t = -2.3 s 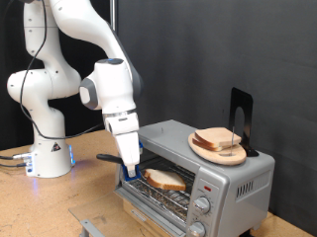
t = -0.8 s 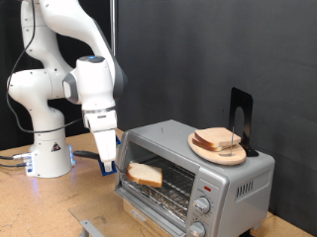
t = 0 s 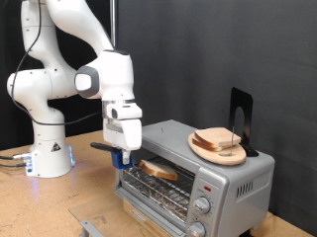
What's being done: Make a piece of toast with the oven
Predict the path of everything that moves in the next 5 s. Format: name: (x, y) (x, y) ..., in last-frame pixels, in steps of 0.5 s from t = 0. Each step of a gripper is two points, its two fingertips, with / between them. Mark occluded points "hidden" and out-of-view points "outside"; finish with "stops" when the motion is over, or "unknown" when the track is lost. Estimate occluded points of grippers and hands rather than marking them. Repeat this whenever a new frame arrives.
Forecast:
slice of white bread: (158, 170) (156, 175) (155, 179) (156, 181) (156, 184) (156, 184) (159, 182) (166, 179) (170, 178) (173, 176) (177, 175)
black-handled spatula with blue grip block: (125, 158) (120, 162) (110, 164) (97, 161) (92, 160) (95, 169) (103, 176) (112, 173) (112, 169) (110, 164) (108, 159)
gripper: (124, 163)/(119, 160) (124, 165)/(118, 162) (108, 172)/(103, 168) (93, 163)/(89, 161) (88, 163)/(84, 160) (90, 173)/(89, 167) (98, 182)/(97, 175) (109, 179)/(107, 173) (118, 175)/(116, 169) (127, 172)/(124, 166) (109, 164)/(107, 159)

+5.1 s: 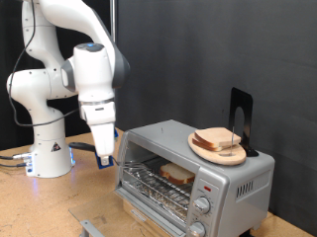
black-handled spatula with blue grip block: (108, 158) (96, 156) (91, 136) (95, 124) (126, 108) (153, 105) (164, 111) (165, 120) (165, 122) stops
gripper: (104, 163)/(103, 157) (89, 160)/(89, 155) (88, 142)/(89, 138) (87, 130)/(87, 126) (121, 115)/(122, 110) (149, 109)/(149, 106) (161, 115)/(159, 112) (162, 124)/(161, 121) (162, 127)/(161, 121) (161, 116)/(159, 108) (150, 115)/(149, 107)

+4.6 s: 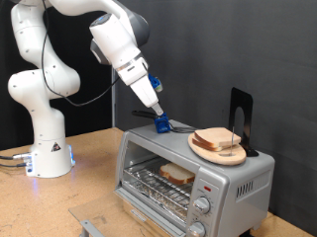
gripper: (160, 114)/(158, 106) (145, 115)/(144, 106) (114, 111)/(117, 101) (111, 110)/(118, 94) (93, 118)/(107, 96) (85, 117)/(98, 92) (67, 135)/(83, 108) (64, 148)/(80, 120) (56, 165)/(73, 138) (43, 198)/(62, 171) (37, 225)/(57, 197)

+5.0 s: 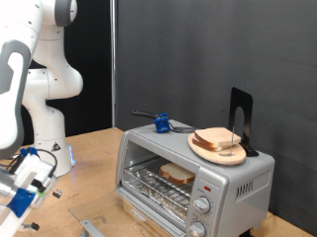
glass oven door: (122, 222) (122, 222) (122, 222) (132, 208) (143, 193) (156, 180) stops
gripper: (37, 225)/(57, 197) (59, 230)/(77, 204) (84, 221)/(99, 195) (88, 198)/(100, 171) (102, 174)/(111, 146) (127, 154)/(133, 127) (128, 152)/(137, 126) (104, 157)/(115, 130) (103, 155)/(114, 127) (111, 164)/(123, 134) (125, 160)/(135, 129)

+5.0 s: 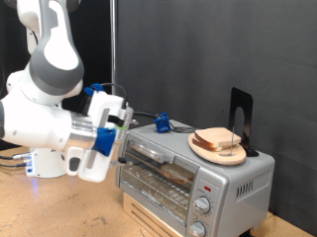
gripper: (125, 160)/(135, 129) (152, 180)/(165, 147) (160, 181)/(170, 145) (169, 216)/(181, 178) (168, 224)/(176, 186) outside/(160, 204) outside/(160, 214) outside/(169, 228) outside/(181, 229) outside/(189, 218) outside/(196, 214)

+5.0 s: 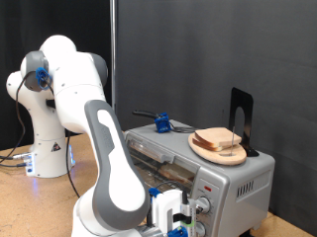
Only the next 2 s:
gripper: outside/(196, 214) outside/(196, 215) (193, 233)/(193, 228) stops

